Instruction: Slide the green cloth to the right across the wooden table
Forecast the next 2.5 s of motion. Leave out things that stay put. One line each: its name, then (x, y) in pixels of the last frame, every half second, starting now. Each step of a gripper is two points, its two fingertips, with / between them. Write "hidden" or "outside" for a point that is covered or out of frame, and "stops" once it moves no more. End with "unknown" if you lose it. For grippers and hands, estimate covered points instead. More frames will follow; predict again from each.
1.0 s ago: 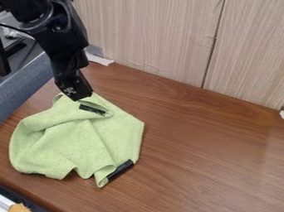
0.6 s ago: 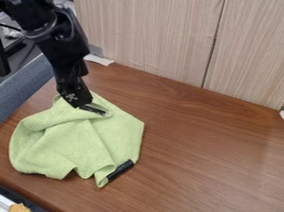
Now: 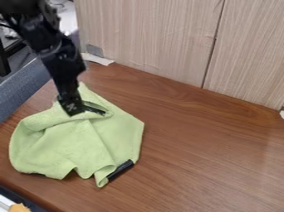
green cloth: (77, 138) (77, 138) (77, 138) (87, 137) (118, 139) (147, 148)
black robot gripper: (72, 116)/(83, 112) (65, 134)/(75, 130) (66, 144)/(76, 140) (78, 144)/(87, 140) (112, 142)/(121, 139) (139, 150)/(149, 148)

